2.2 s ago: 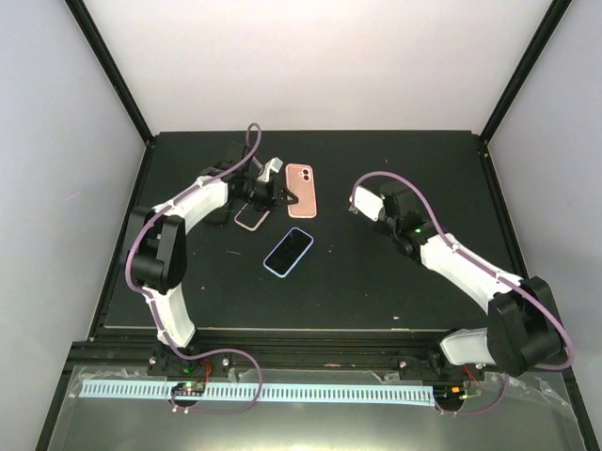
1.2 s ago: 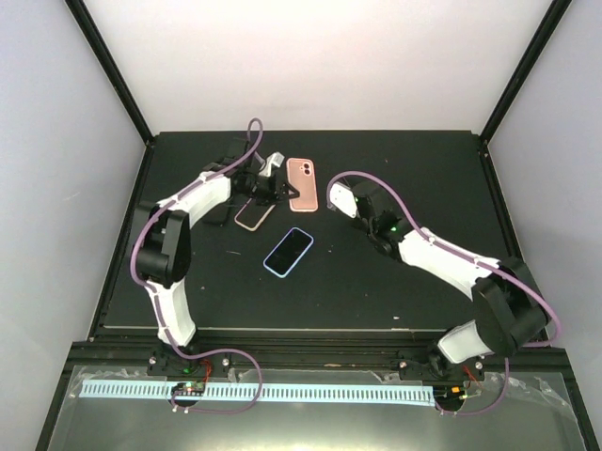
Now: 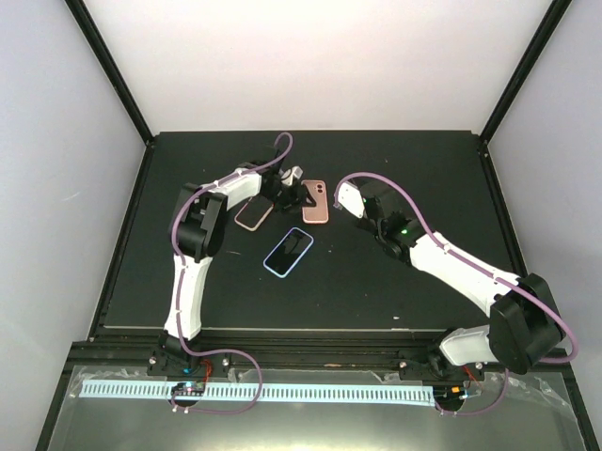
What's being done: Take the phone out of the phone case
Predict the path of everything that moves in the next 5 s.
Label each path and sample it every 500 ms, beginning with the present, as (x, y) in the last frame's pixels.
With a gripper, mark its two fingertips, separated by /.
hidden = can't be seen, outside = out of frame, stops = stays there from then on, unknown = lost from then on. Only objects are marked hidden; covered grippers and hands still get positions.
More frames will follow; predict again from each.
black phone: (369, 192) (367, 181) (355, 164) (336, 151) (315, 148) (308, 153) (302, 152) (297, 156) (290, 157) (284, 155) (304, 166)
robot's left gripper: (303, 210)/(315, 205) (287, 189)/(306, 183) (270, 153)/(287, 146) (268, 142)/(277, 129) (273, 147)/(279, 133) (282, 155)/(288, 142) (291, 164)/(296, 155) (294, 162)/(294, 160) (284, 157)/(285, 155) (282, 160)/(283, 159) (303, 170)/(304, 171)
robot's right gripper: (363, 195)/(364, 194) (363, 184)/(364, 183) (357, 165)/(358, 163) (335, 159)/(335, 157) (314, 162)/(315, 161) (308, 174)/(308, 172) (303, 173)/(304, 172) (298, 180)/(299, 179) (304, 191)/(311, 169) (326, 190)/(350, 152) (335, 195)/(357, 162)

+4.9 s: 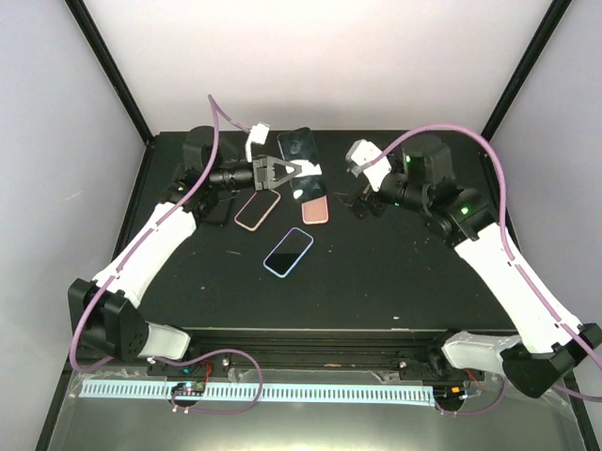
black phone: (302, 164) (319, 174) (323, 176) (334, 174) (343, 182) (346, 197) (343, 200) stops
robot's left gripper: (300, 169)/(301, 169) (317, 178)/(318, 179) (321, 179)/(322, 180) (315, 172)/(320, 179) (303, 166)/(315, 173) (302, 166)/(314, 171) (298, 166)/(310, 169) (296, 165)/(307, 168) (287, 165)/(301, 166) (255, 165)/(280, 170) (239, 179)/(269, 187)
robot's right gripper: (335, 195)/(359, 158) (328, 194)/(338, 181) (331, 184)/(332, 182) (343, 179)/(344, 179) (349, 190)/(350, 190) (350, 202)/(351, 202) (348, 200)/(348, 201) (345, 201)/(345, 202) (339, 197)/(345, 203) (340, 187)/(358, 196) (354, 172)/(375, 176)

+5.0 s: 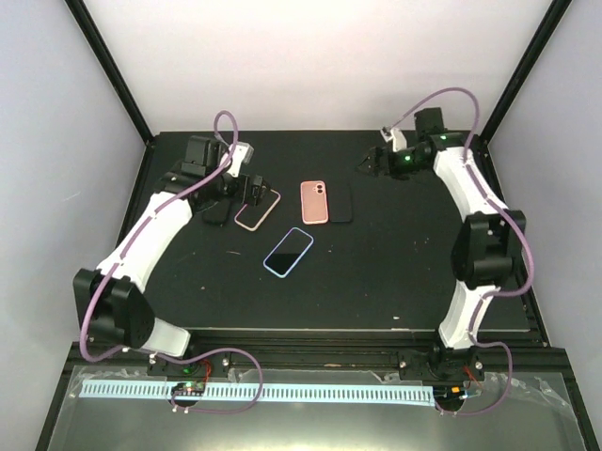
phone in cream case: (258, 208) (258, 208) (258, 208) (258, 207) (257, 207) (253, 203) (257, 182) (270, 155) (279, 149) (285, 151) (291, 150)
robot's left gripper: (239, 180)/(269, 189) (239, 202)/(267, 213) (236, 212)/(264, 223) (240, 212)/(264, 221) (240, 211)/(263, 219) (234, 211)/(258, 218) (238, 191)/(264, 196) (254, 164)/(281, 172) (261, 161)/(289, 170) (267, 163)/(295, 173) (267, 162)/(296, 173)
robot's right gripper: (356, 169)/(377, 172) (368, 161)/(392, 157) (378, 164)/(406, 156) (377, 156)/(405, 149) (375, 150)/(402, 145) (370, 157)/(391, 162) (344, 161)/(361, 169) (314, 140)/(330, 146) (294, 147)/(311, 150) (291, 152)/(299, 154) (293, 152)/(295, 152)

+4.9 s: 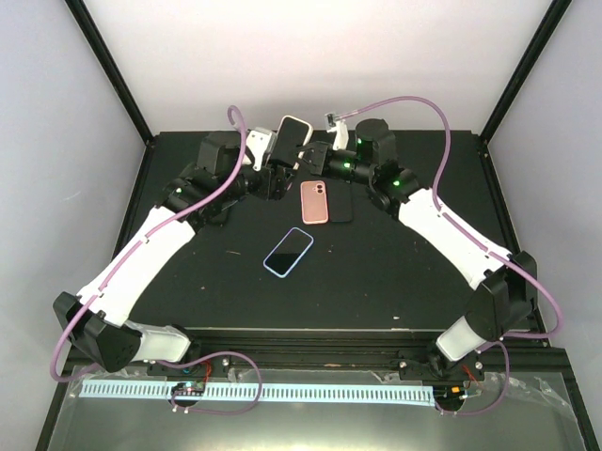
phone in cream case: (288, 151) (316, 138) (332, 151) (334, 165) (339, 164) (340, 169) stops
robot's left gripper: (267, 162)/(295, 173) (267, 155)/(293, 175) (279, 170)/(288, 191) (291, 174)/(298, 195) (298, 176)/(304, 192) (300, 184)/(304, 200) (308, 189)/(311, 203) (304, 184)/(308, 195) (300, 182)/(307, 191) (307, 190)/(306, 203) (308, 189)/(309, 201)
robot's right gripper: (292, 152)/(294, 153) (323, 139)/(324, 139) (341, 151)/(341, 150) (343, 165)/(343, 164) (348, 165)/(347, 164) (349, 169)/(348, 168) stops

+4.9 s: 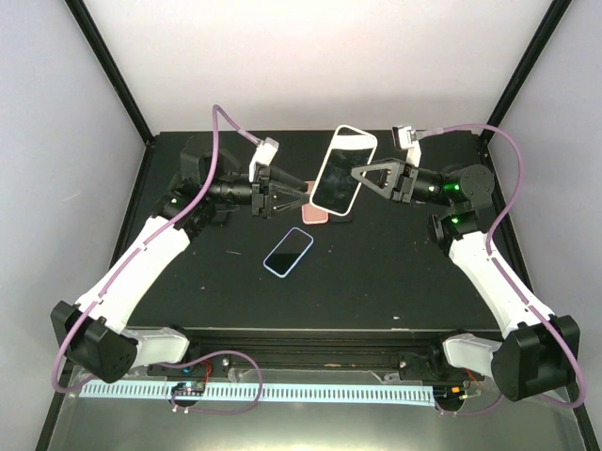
phone in cream case: (343, 170) (342, 171) (343, 169) (343, 167) (341, 165) (335, 181) stops
robot's left gripper: (307, 187)/(308, 199) (312, 196)/(311, 207) (310, 193)/(311, 201) (307, 190)/(308, 197) (306, 189)/(308, 195) (297, 196)/(304, 196) (291, 190)/(293, 201) (296, 196)/(296, 210) (298, 196)/(299, 210) stops
robot's right gripper: (352, 171)/(351, 170) (352, 172)/(351, 171) (352, 171)/(351, 171) (352, 169)/(351, 168) (350, 166)/(349, 166) (346, 182)/(344, 181) stops

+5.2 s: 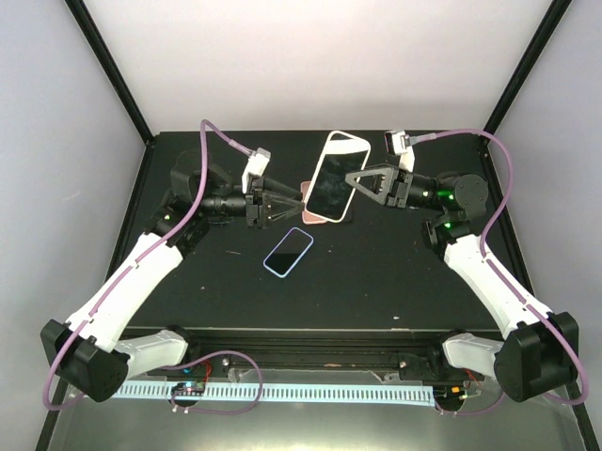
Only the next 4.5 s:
phone in cream case: (337, 177) (334, 175) (328, 179) (318, 189) (310, 197) (304, 205) (293, 188) (283, 182) stops
robot's left gripper: (300, 194)/(303, 205) (300, 192)/(304, 200) (303, 193)/(305, 201) (310, 198)/(309, 206) (312, 209)/(310, 219) (308, 219)/(307, 220) (297, 200)/(297, 201) (289, 196)/(289, 195) stops
robot's right gripper: (346, 177)/(345, 176) (345, 174)/(344, 173) (333, 181)/(332, 180) (321, 192)/(320, 191) (318, 204)/(317, 202) (310, 208)/(310, 207) (310, 196)/(311, 193) (318, 183)/(328, 167) (307, 212)/(316, 181) (297, 222)/(301, 191)

